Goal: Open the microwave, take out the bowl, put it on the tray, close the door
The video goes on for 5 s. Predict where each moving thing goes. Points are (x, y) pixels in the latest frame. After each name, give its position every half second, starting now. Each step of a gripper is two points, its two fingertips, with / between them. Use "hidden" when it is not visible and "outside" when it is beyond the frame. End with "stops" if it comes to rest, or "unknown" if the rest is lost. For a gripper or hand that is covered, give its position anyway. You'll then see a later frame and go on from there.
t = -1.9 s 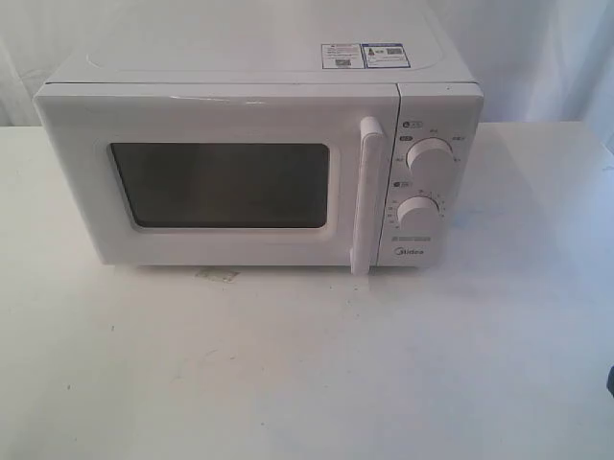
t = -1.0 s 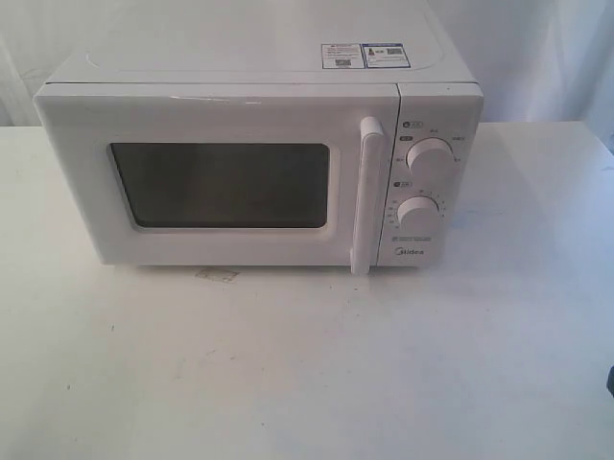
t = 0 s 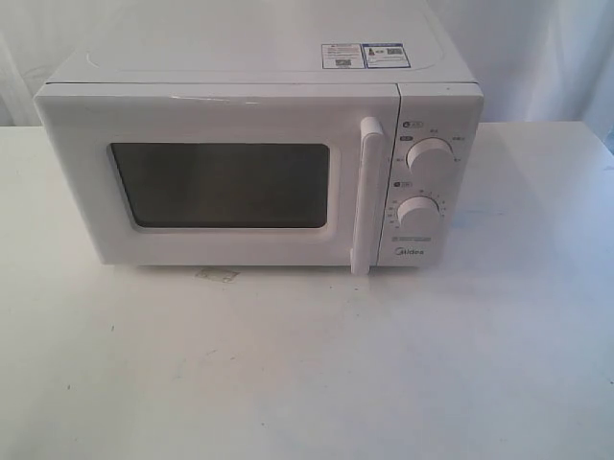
robot's right gripper: outside outside (517, 265)/(517, 265) (336, 293)/(337, 293) (333, 255)/(333, 255) (363, 204)/(380, 188) (341, 232)/(371, 197) (322, 199)/(349, 167) (347, 198)/(372, 165) (335, 200)/(354, 171) (324, 187)/(339, 163)

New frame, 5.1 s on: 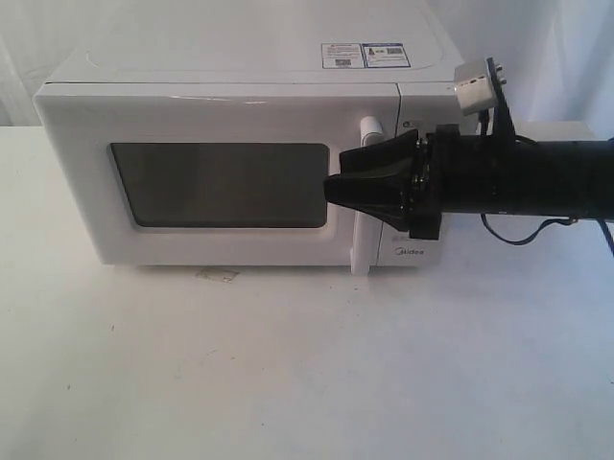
robot's right gripper: (323, 187)/(338, 162) (333, 230)/(346, 193) (331, 265)/(334, 238) (347, 235)/(364, 183) (363, 210)/(391, 162) (347, 207)/(376, 168) (333, 197)/(360, 164) (328, 199)/(352, 168) (324, 200)/(350, 173) (326, 188)/(352, 171) (337, 176)/(354, 170)

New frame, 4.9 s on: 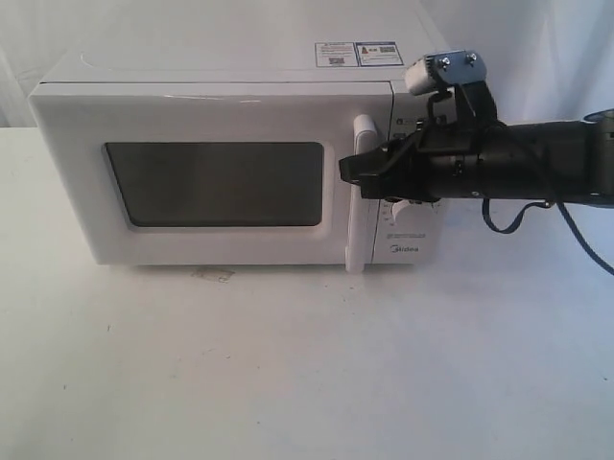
white microwave door: (215, 179) (215, 179) (215, 179) (214, 181) (214, 182) (213, 184) (206, 205) (199, 226) (185, 242) (160, 255) (114, 270)
robot's right gripper: (337, 176)/(353, 170) (335, 175)/(351, 170) (328, 171)/(345, 168) (327, 171)/(344, 168) (324, 177)/(340, 173) (320, 192)/(333, 184) (307, 236)/(314, 226) (307, 275)/(325, 247) (355, 334)/(378, 296) (361, 256)/(361, 256) (293, 247)/(293, 247)

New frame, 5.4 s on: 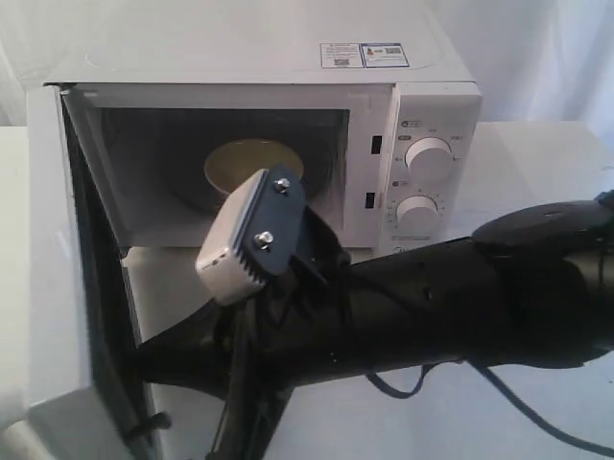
white microwave door: (77, 283) (48, 283) stops
robot's right gripper: (152, 358)/(152, 358) (224, 298)/(224, 298) (246, 244)/(247, 239) (222, 243)/(230, 194) (234, 230)/(242, 185) (237, 229)/(246, 187) (240, 226)/(251, 185) (239, 227)/(249, 190) (240, 225)/(248, 193) (244, 221)/(252, 192) (242, 215)/(243, 212)

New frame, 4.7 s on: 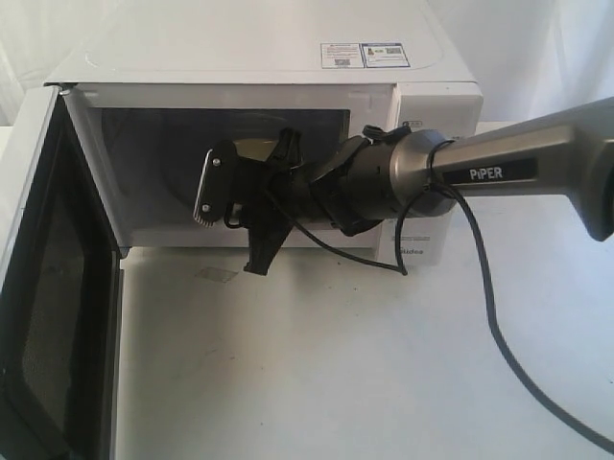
cream bowl: (255, 173) (241, 181) (259, 241) (350, 304) (450, 312) (485, 325) (502, 335) (508, 343) (514, 350) stops
robot's right gripper: (242, 220)/(248, 199) (218, 202)/(219, 199) (190, 275)/(193, 271) (296, 369)/(298, 363) (438, 333)/(440, 328) (454, 338)/(457, 334) (461, 368)/(463, 364) (440, 386)/(469, 351) (419, 272)/(428, 268) (401, 305)/(401, 305) (400, 305)/(400, 305)

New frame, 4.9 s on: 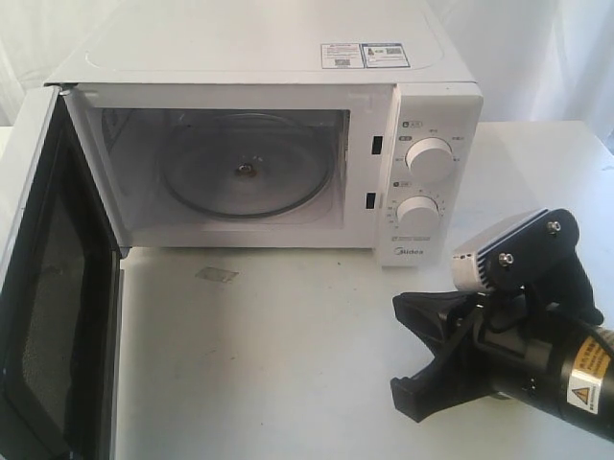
white microwave door: (48, 283) (48, 283) (49, 283) (75, 276) (161, 250) (210, 206) (220, 190) (220, 191) (220, 191) (220, 188) (220, 185)
robot's left gripper: outside outside outside outside (19, 219)/(23, 220) (107, 141)/(111, 142) (116, 129)/(120, 130) (84, 122)/(88, 123) outside outside outside
robot's right gripper: (400, 305)/(400, 305) (400, 305)/(400, 305) (400, 305)/(400, 305) (400, 305)/(400, 305) (400, 306)/(400, 306) (402, 312)/(402, 312) (402, 312)/(402, 312) (389, 312)/(389, 312) (280, 333)/(280, 333) (266, 198)/(266, 198) (279, 172)/(279, 172)

